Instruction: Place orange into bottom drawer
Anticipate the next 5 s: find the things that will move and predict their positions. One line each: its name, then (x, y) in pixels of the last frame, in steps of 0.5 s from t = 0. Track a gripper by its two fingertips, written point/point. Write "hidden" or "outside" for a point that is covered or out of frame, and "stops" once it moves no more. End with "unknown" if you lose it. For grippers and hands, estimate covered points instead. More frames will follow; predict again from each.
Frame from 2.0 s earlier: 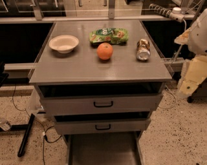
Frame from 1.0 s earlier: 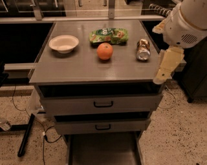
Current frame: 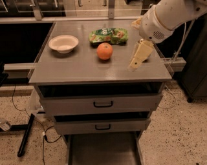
robot gripper: (131, 69)/(132, 24) (126, 69)/(127, 26) (115, 69)/(114, 30) (108, 68)/(109, 32) (104, 67)/(106, 32) (102, 65)/(104, 32) (102, 64)/(105, 32) (103, 64)/(106, 34) (104, 63)/(107, 37) (103, 59)/(105, 44) (103, 58)/(104, 44)

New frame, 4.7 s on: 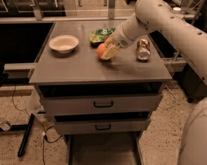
orange fruit: (105, 52) (105, 52) (107, 52) (111, 53) (114, 54) (127, 77) (139, 99) (139, 106) (136, 115) (133, 124) (131, 132)
robot gripper: (103, 58)/(104, 44) (103, 58)/(104, 44) (106, 59)/(107, 44) (110, 60)/(111, 44) (114, 62)/(115, 44) (125, 86)/(127, 65) (137, 110)/(138, 87) (136, 117)/(138, 94) (133, 125)/(136, 104) (131, 133)/(133, 113) (129, 141)/(131, 122)

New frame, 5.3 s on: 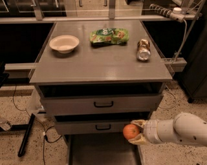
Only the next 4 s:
orange fruit: (131, 132) (126, 139) (124, 143) (123, 147) (121, 150) (120, 153) (118, 155) stops
robot gripper: (129, 141)/(131, 122) (125, 147)/(126, 129) (122, 151)/(124, 135) (121, 154)/(123, 139) (119, 157)/(122, 142) (118, 159)/(121, 145) (117, 162)/(119, 148) stops

